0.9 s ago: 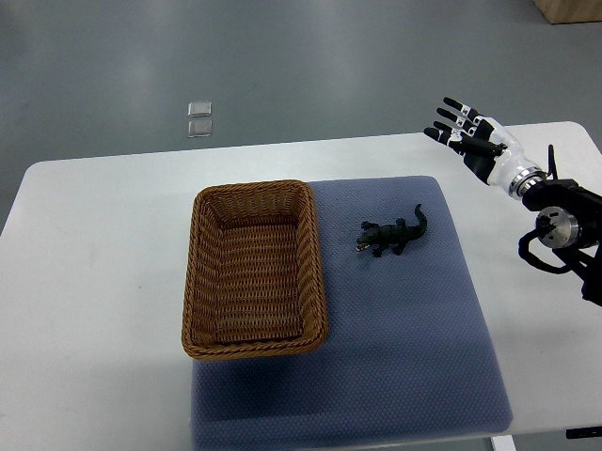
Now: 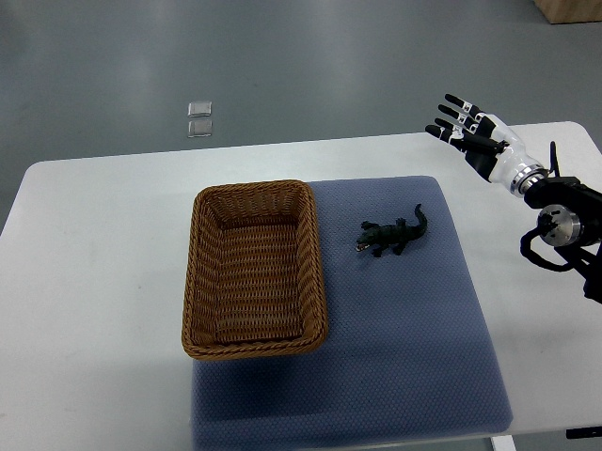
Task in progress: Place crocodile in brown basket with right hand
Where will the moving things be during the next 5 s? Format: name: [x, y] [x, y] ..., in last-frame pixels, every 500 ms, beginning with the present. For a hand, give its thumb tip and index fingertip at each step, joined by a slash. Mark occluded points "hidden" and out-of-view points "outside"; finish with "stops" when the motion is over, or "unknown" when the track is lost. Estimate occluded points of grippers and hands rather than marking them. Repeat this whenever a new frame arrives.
right robot hand: [454, 142]/[426, 129] [448, 147]/[420, 136] [438, 161]/[407, 144] [422, 189]/[384, 153] [406, 216]/[361, 163] [418, 235]/[360, 194] [417, 250]/[361, 210] [409, 255]/[351, 217] [415, 257]/[358, 221] [411, 256]/[364, 229] [407, 247]/[369, 229]

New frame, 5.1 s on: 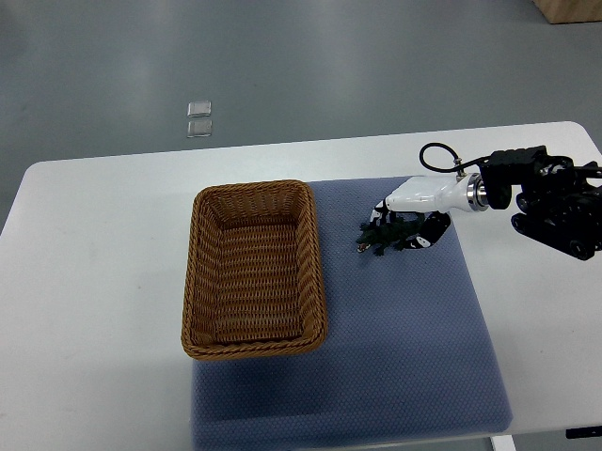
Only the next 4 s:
dark green toy crocodile: [390, 233] [385, 187] [316, 159] [266, 221] [264, 273] [268, 289] stops
right robot hand: [406, 245]/[371, 229] [401, 201]/[368, 180] [340, 175]/[296, 152] [297, 234]/[246, 211] [293, 278]/[234, 251] [317, 264]/[254, 231] [364, 217]/[316, 194] [411, 170]/[379, 156] [439, 142]/[417, 133]

